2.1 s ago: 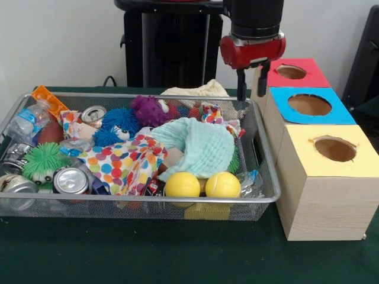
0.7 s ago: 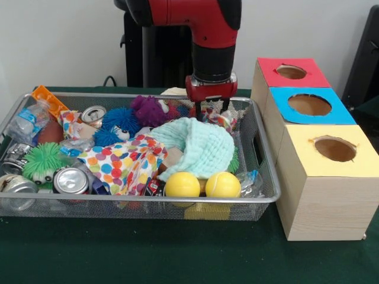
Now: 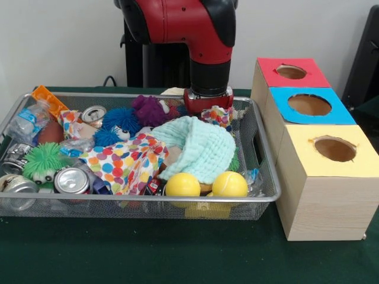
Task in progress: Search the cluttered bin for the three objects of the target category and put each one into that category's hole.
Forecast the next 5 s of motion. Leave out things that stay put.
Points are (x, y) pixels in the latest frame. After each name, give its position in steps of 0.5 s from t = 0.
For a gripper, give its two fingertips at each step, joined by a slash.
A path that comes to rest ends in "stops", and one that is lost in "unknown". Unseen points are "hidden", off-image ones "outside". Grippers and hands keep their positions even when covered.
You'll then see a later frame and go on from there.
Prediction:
mint green cloth: (194, 149) (194, 149) (195, 149) (195, 149) (195, 153) (194, 153) (193, 154) (193, 155) (196, 156) (200, 156) (202, 156)
small crumpled polka-dot paper: (217, 120) (215, 121) (215, 124) (216, 127) (205, 128) (193, 121) (187, 120) (185, 123) (189, 130) (192, 129) (197, 122)
robot gripper: (194, 136)/(220, 134) (194, 135)/(221, 133) (193, 130)/(219, 127) (192, 127)/(219, 123) (181, 141)/(210, 138) (166, 128)/(194, 125) (159, 130)/(186, 127) (158, 140)/(186, 136) (167, 153)/(190, 149) (181, 154)/(195, 151) (190, 151)/(201, 149)

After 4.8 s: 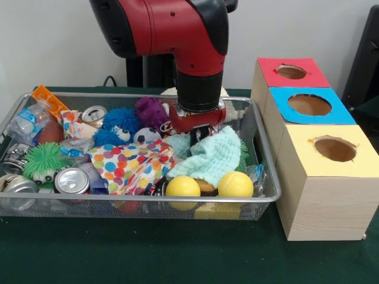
toy tiger: hidden hidden hidden (176, 131) (171, 131) (169, 131) (169, 131) (170, 131) (176, 131) (180, 131) (180, 131)
mint green cloth: (204, 156) (198, 155) (179, 146) (167, 145) (160, 145) (132, 146) (109, 145) (107, 145) (116, 149) (122, 151) (125, 151)
large polka-dot paper: (131, 166) (128, 167) (113, 164) (107, 164) (111, 165) (95, 168) (77, 172) (69, 169) (67, 170) (68, 173) (68, 173)
small crumpled polka-dot paper: (197, 125) (196, 116) (171, 105) (156, 104) (149, 108) (116, 105) (86, 104) (82, 111) (92, 118) (97, 120) (101, 118)
purple spiky toy: (152, 114) (150, 114) hidden hidden (153, 114) (152, 114) (152, 114) (153, 114) (157, 114) (160, 114) (161, 114)
robot gripper: (194, 154)/(206, 151) (180, 145)/(191, 143) (139, 127)/(149, 125) (121, 122)/(131, 121) (111, 128)/(122, 127) (79, 128)/(91, 127) (57, 132)/(69, 129) (60, 143)/(72, 141) (68, 150)/(89, 149) (69, 150)/(98, 149) (74, 144)/(103, 143)

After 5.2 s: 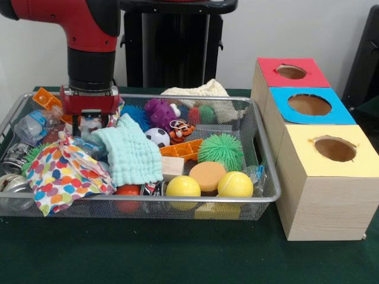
small crumpled polka-dot paper: (103, 117) (128, 97) (146, 92) (158, 89) (161, 91) (166, 86) (166, 83) (166, 83) (166, 84) (168, 88) (171, 91)
robot gripper: (76, 140)/(105, 139) (99, 118)/(129, 115) (129, 106)/(156, 99) (149, 98)/(174, 89) (156, 98)/(181, 91) (159, 91)/(183, 85) (158, 73)/(184, 71) (160, 65)/(187, 65) (169, 79)/(195, 77) (177, 93)/(202, 90) (181, 97)/(205, 95)

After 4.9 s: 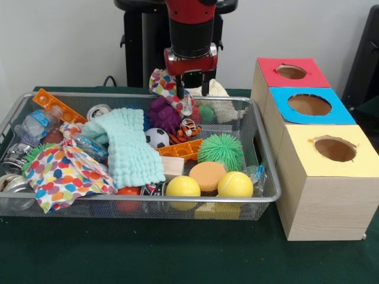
small crumpled polka-dot paper: (172, 92) (169, 86) (168, 83) (168, 83) (168, 83) (168, 83) (168, 83) (168, 83) (167, 84) (164, 86) (163, 87)
robot gripper: (181, 98)/(205, 96) (180, 92)/(205, 89) (188, 59)/(213, 57) (185, 64)/(213, 61) (184, 80)/(212, 78) (184, 102)/(212, 99) (183, 114)/(211, 112) (176, 123)/(202, 121) (172, 133)/(198, 130) (172, 141)/(198, 138) (174, 145)/(197, 142)

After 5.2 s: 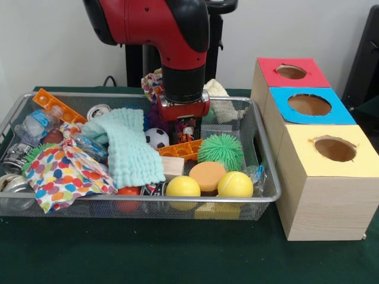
toy tiger: (183, 138) (181, 137) (181, 130) (184, 108) (192, 82) (204, 71) (221, 55) (243, 43) (261, 47) (267, 53) (276, 50)
small crumpled polka-dot paper: (163, 87) (163, 85) (163, 81) (148, 81) (113, 99) stops
purple spiky toy: (165, 119) (165, 117) (162, 113) (169, 113) (200, 126) (194, 125) stops
robot gripper: (175, 145)/(197, 142) (180, 145)/(191, 143) (181, 136)/(192, 135) (185, 114)/(196, 112) (194, 89)/(205, 88) (207, 77)/(218, 76) (223, 61)/(233, 60) (246, 48)/(256, 47) (265, 51)/(274, 50) (271, 62)/(281, 61) (281, 62)/(290, 62)

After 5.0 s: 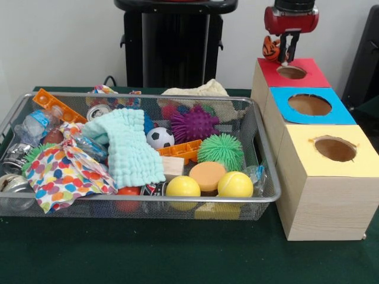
toy tiger: (276, 50) (285, 48) (287, 49) (288, 50) (291, 51) (299, 36) (295, 36) (284, 49) (271, 64) (266, 64) (284, 62)
robot gripper: (281, 62)/(290, 62) (290, 61)/(299, 61) (292, 63)/(301, 63) (292, 64)/(301, 63) (297, 65)/(306, 64) (305, 51)/(315, 51) (302, 51)/(312, 51) (290, 63)/(301, 63) (276, 77)/(287, 78) (270, 77)/(280, 78) (288, 74)/(298, 75)

